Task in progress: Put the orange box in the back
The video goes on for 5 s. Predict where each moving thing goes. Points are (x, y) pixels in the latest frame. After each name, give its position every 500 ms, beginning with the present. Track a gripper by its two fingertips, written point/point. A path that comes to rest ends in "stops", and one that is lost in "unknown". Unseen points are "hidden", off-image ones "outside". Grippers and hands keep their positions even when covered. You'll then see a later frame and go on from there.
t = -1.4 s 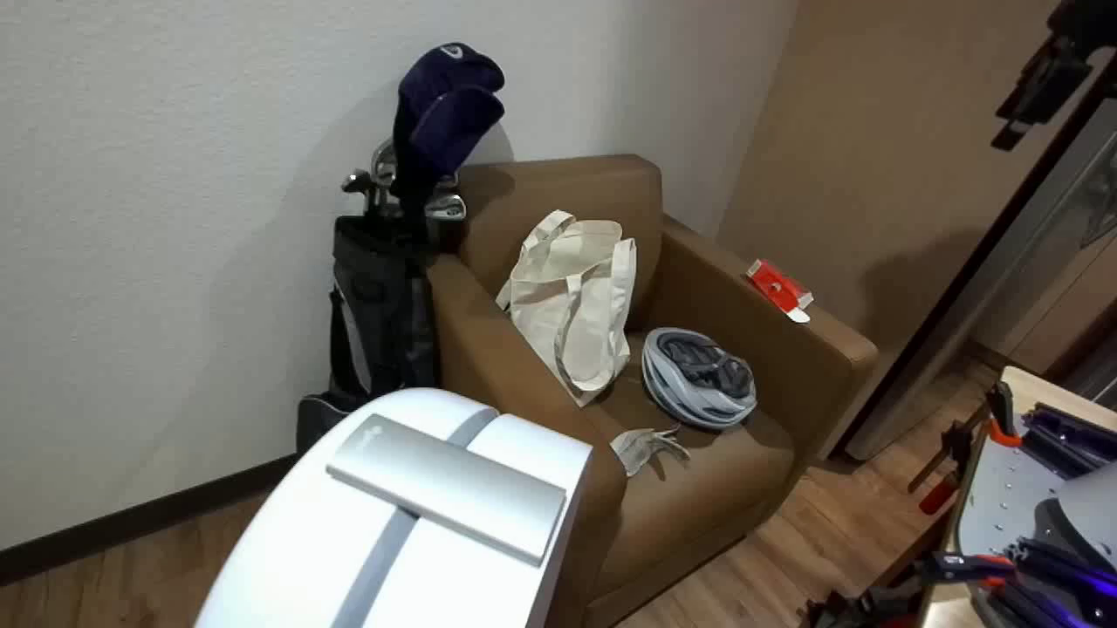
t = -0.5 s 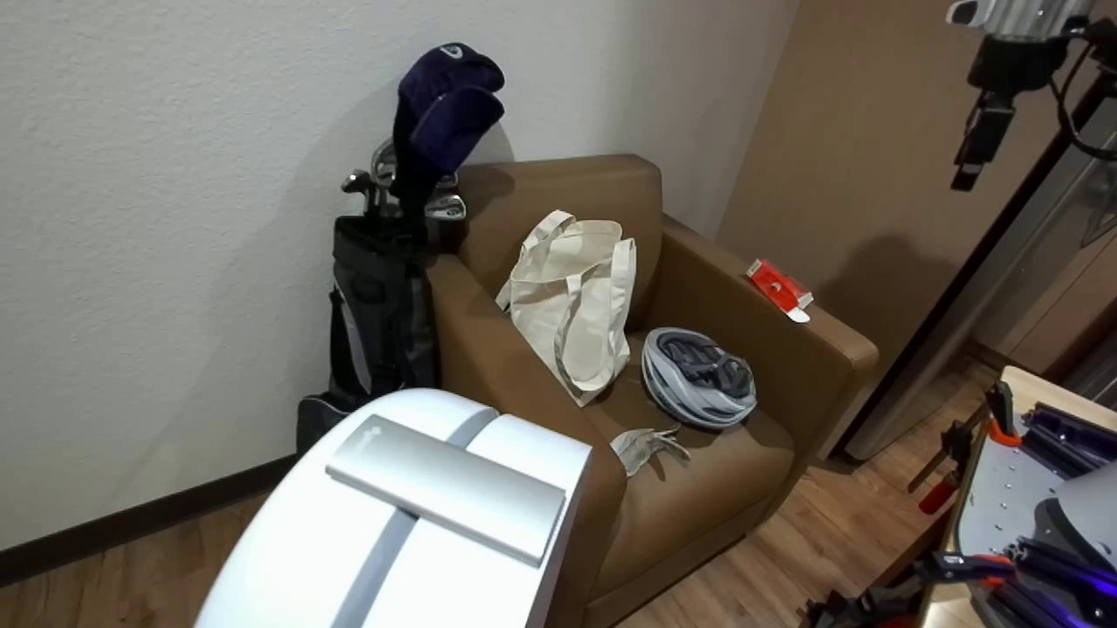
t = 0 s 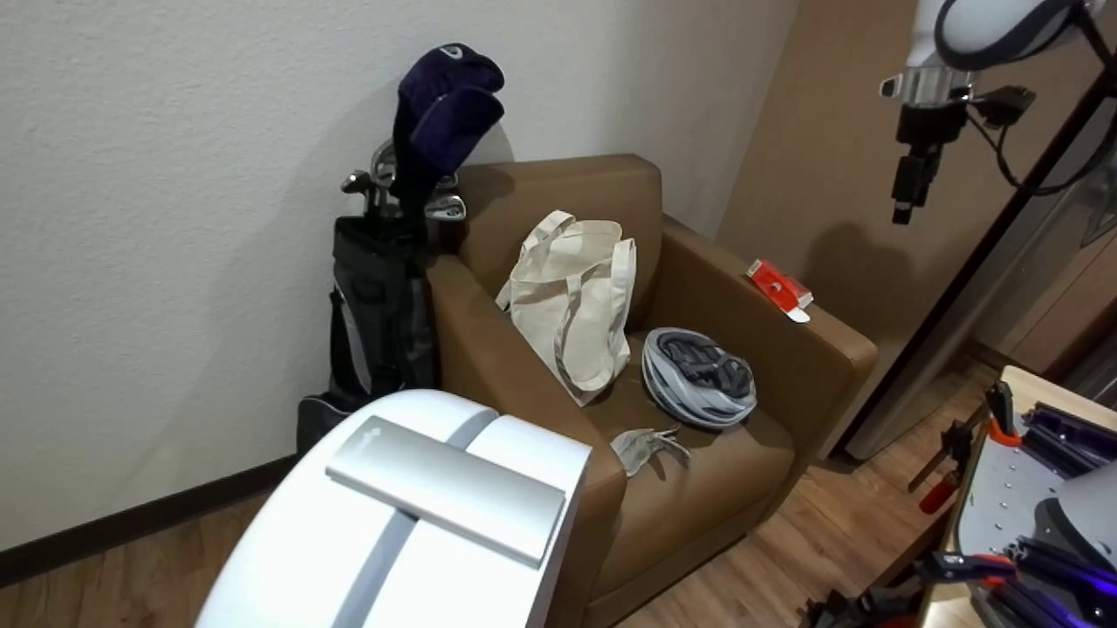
orange cardboard box: (778, 288) (778, 288) (778, 288) (778, 288) (778, 288) (778, 288) (778, 288) (783, 289) (787, 287) (774, 278) (764, 230)
gripper: (916, 205)/(901, 222) (896, 233)/(875, 246) (869, 244)/(842, 254) (832, 261)/(801, 269) (827, 268)/(795, 276) (826, 271)/(793, 274) (815, 286)/(784, 289) (804, 296)/(785, 298) (801, 292)/(792, 294) (789, 284)/(781, 287) (780, 238)/(772, 244)

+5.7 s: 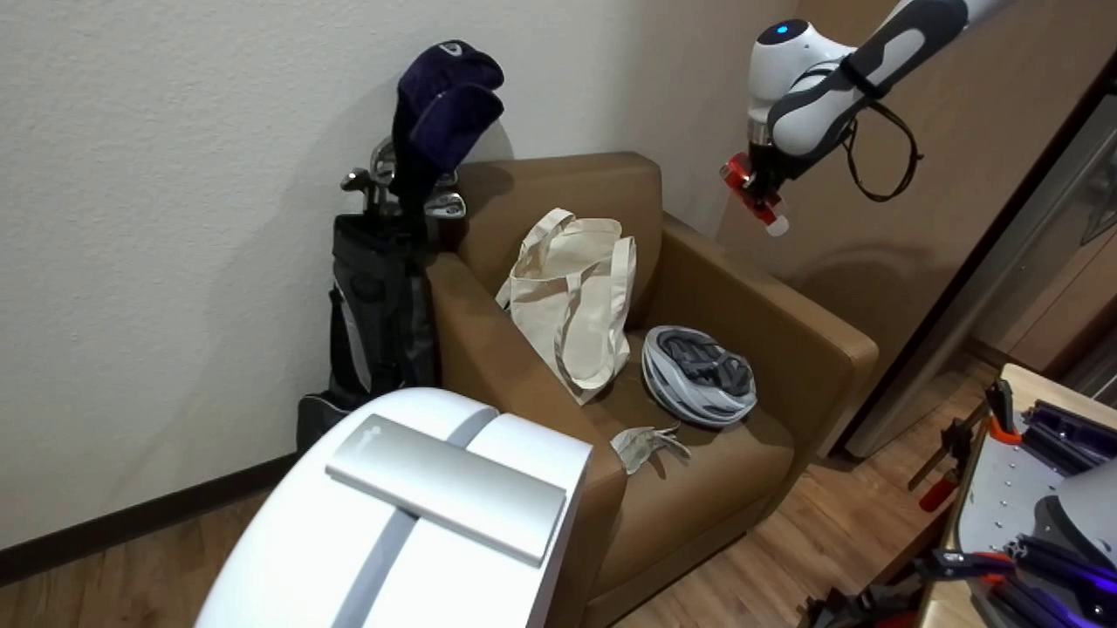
orange cardboard box: (752, 194) (711, 138) (655, 134) (647, 137) (608, 149) (596, 157) (562, 179) (559, 213) (564, 214) (570, 224) (576, 274)
gripper: (769, 201)/(760, 209) (736, 145)/(726, 155) (678, 136)/(669, 149) (674, 137)/(665, 151) (626, 163)/(618, 174) (615, 170)/(607, 181) (576, 192)/(568, 201) (574, 230)/(566, 238) (585, 232)/(578, 237) (577, 229)/(569, 234) (581, 213)/(565, 227)

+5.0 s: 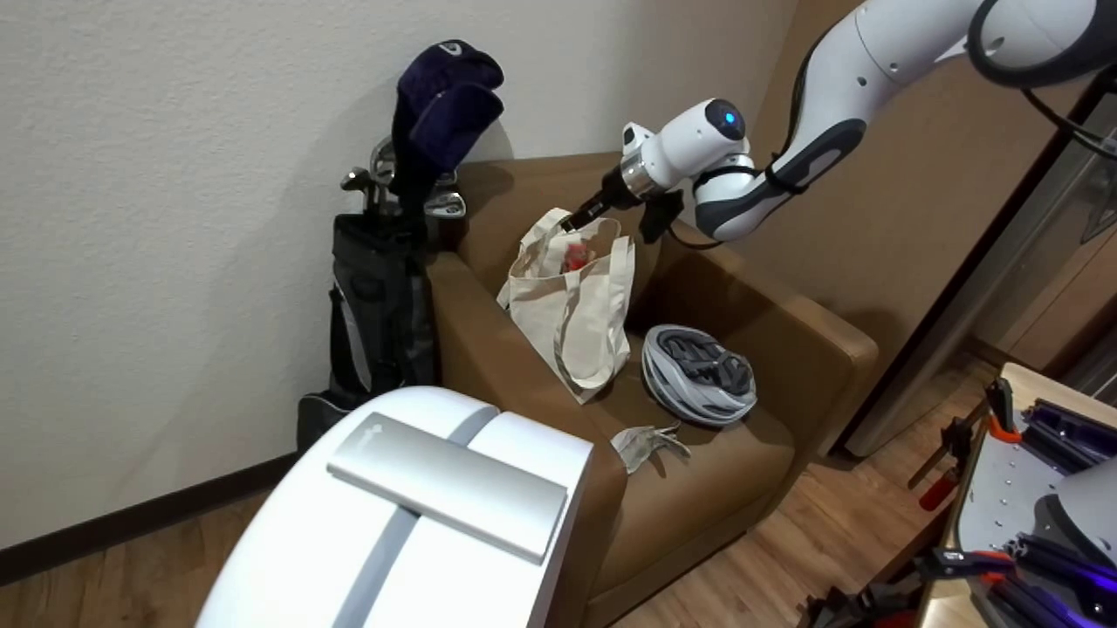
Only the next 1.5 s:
gripper: (581, 213)/(565, 227) (593, 205)/(570, 226) (623, 166)/(601, 199) (667, 182)/(656, 222)

